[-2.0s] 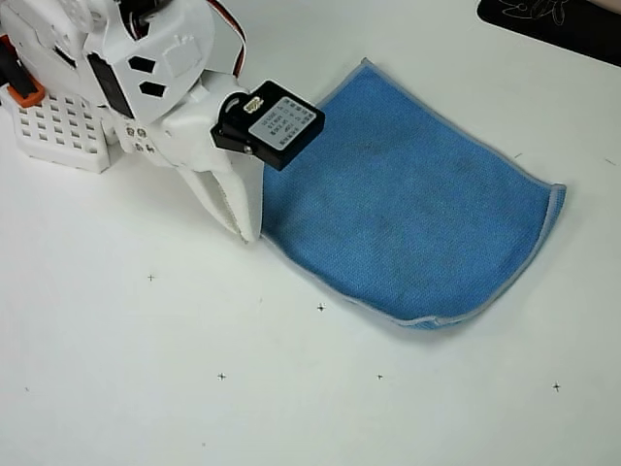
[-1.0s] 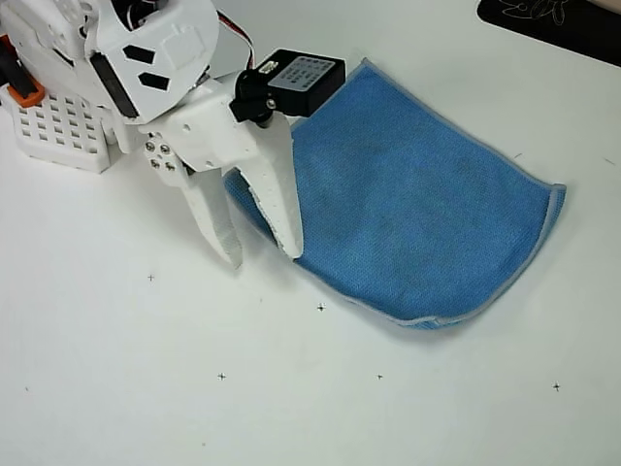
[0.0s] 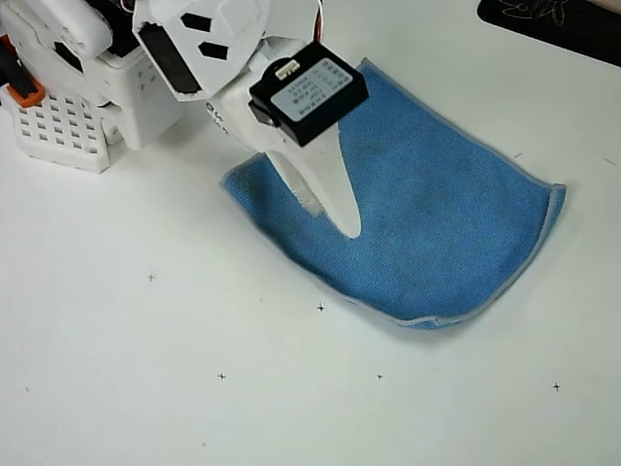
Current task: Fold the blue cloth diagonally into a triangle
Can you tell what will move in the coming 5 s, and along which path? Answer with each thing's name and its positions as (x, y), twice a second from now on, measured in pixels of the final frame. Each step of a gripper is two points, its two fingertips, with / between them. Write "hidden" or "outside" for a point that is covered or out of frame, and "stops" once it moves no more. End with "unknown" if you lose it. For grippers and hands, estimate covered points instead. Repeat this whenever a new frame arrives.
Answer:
gripper: (362, 241)/(335, 219) (328, 269)/(303, 222) (306, 293)/(287, 233) (341, 318)/(321, 255) (366, 338)/(342, 275) (404, 350)/(376, 287) (443, 350)/(411, 290) (444, 351)/(433, 331) (446, 344)/(445, 342) (448, 335)/(448, 335) (469, 323)/(469, 323)

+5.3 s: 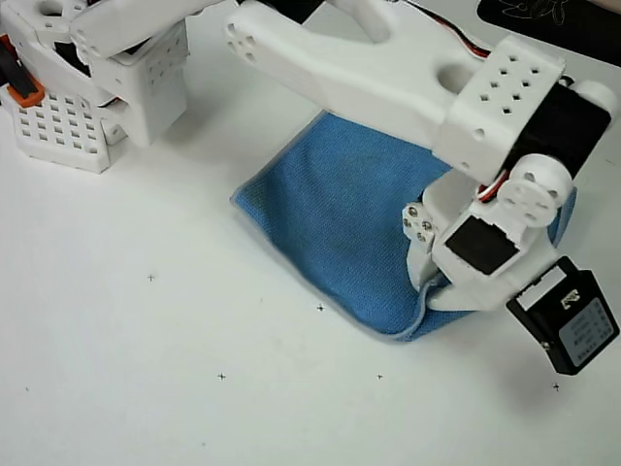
blue cloth: (403, 206) (403, 206) (404, 202) (403, 200) (399, 194) (398, 177) (396, 162) (393, 156) (396, 145) (380, 151) (367, 155)
gripper: (433, 301)/(433, 301) (410, 293)/(410, 293) (473, 300)/(473, 300) (489, 265)/(489, 265) (406, 248)/(406, 248) (403, 225)/(403, 225) (494, 166)/(493, 166) (465, 144)/(465, 144) (470, 95)/(470, 95) (398, 101)/(398, 101) (369, 103)/(369, 103)

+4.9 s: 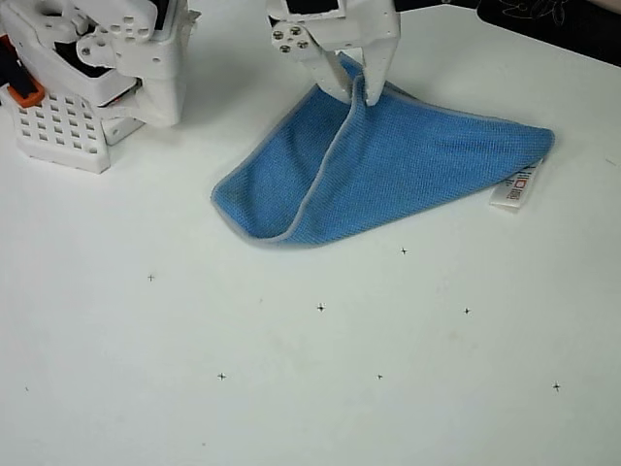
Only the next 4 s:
gripper: (367, 106)/(367, 106) (394, 98)/(394, 98) (351, 109)/(351, 109) (368, 102)/(326, 107) (358, 100)/(313, 110) (346, 172)/(305, 182) (315, 238)/(274, 244) (313, 253)/(275, 257) (312, 254)/(274, 257)

